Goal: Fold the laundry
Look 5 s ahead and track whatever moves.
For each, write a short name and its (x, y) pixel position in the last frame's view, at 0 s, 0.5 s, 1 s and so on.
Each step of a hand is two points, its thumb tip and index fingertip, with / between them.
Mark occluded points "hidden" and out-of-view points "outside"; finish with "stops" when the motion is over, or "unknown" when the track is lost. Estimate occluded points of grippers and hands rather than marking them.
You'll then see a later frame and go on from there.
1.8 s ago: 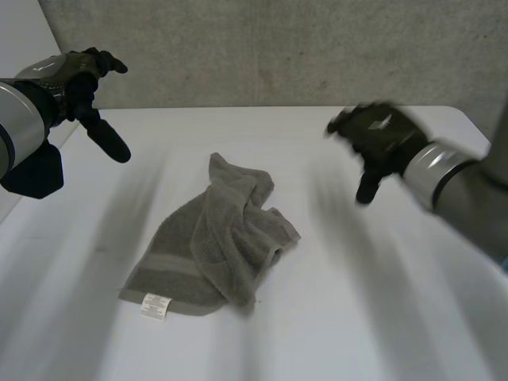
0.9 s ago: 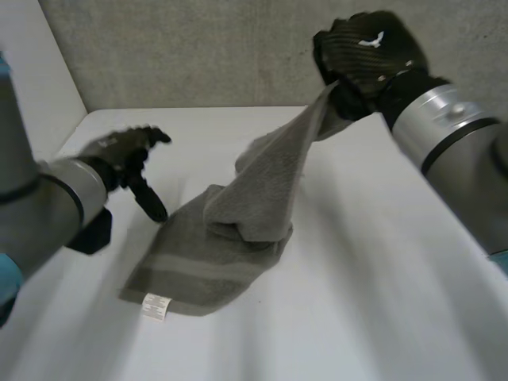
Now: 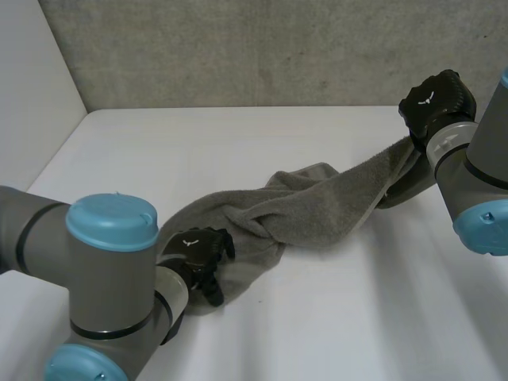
grey towel: (282, 217) (285, 219) (278, 218) (281, 242) (282, 248) (282, 248) (282, 248) (282, 248) (282, 248) (283, 247) (287, 243)
left robot hand: (217, 302)/(232, 255) (210, 296)/(222, 269) (158, 207)/(167, 192) (156, 215)/(166, 170) (167, 303)/(185, 256) (174, 318)/(192, 276) (180, 311)/(195, 275) (186, 304)/(198, 274) (184, 308)/(198, 276) (178, 304)/(193, 273) (158, 274)/(170, 248)
right robot hand: (418, 148)/(410, 133) (414, 157)/(407, 143) (468, 128)/(460, 115) (420, 174)/(411, 160) (406, 184)/(398, 170) (403, 187)/(395, 174) (398, 193)/(390, 180) (393, 199)/(385, 186) (392, 201)/(385, 188) (394, 204)/(386, 190) (407, 208)/(395, 194)

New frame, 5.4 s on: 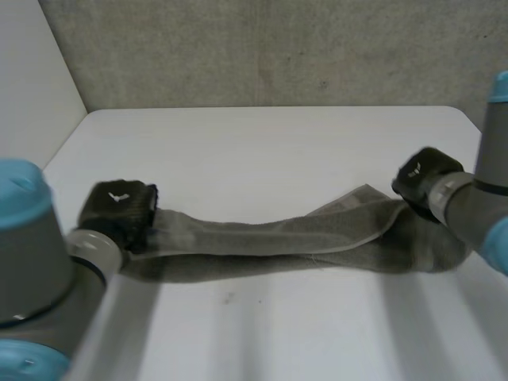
grey towel: (290, 240) (290, 95) (286, 35) (277, 104) (269, 173) (264, 201) stops
left robot hand: (142, 249)/(151, 229) outside outside outside (140, 263)/(155, 226) (140, 271)/(157, 233) (140, 286)/(161, 245) (141, 294)/(165, 245) (143, 288)/(165, 240) (144, 283)/(165, 235) (147, 284)/(168, 235)
right robot hand: (417, 212)/(402, 197) outside outside outside (431, 215)/(418, 195) (427, 220)/(414, 199) (421, 229)/(407, 206) (419, 231)/(406, 209) (418, 232)/(405, 210) (417, 234)/(404, 212) (416, 236)/(403, 214)

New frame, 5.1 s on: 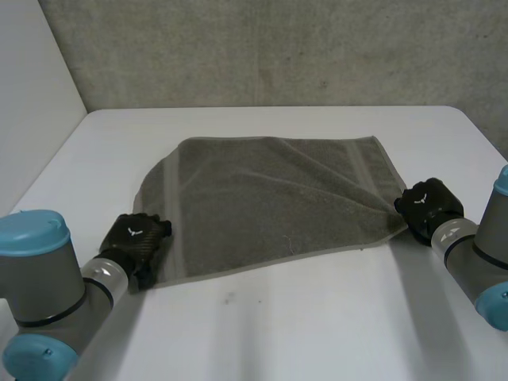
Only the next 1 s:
grey towel: (263, 203) (264, 202) (272, 199)
left robot hand: (148, 284)/(168, 235) (151, 264)/(167, 224) (132, 249)/(148, 225)
right robot hand: (416, 237)/(402, 214) (416, 237)/(402, 215) (426, 232)/(411, 209)

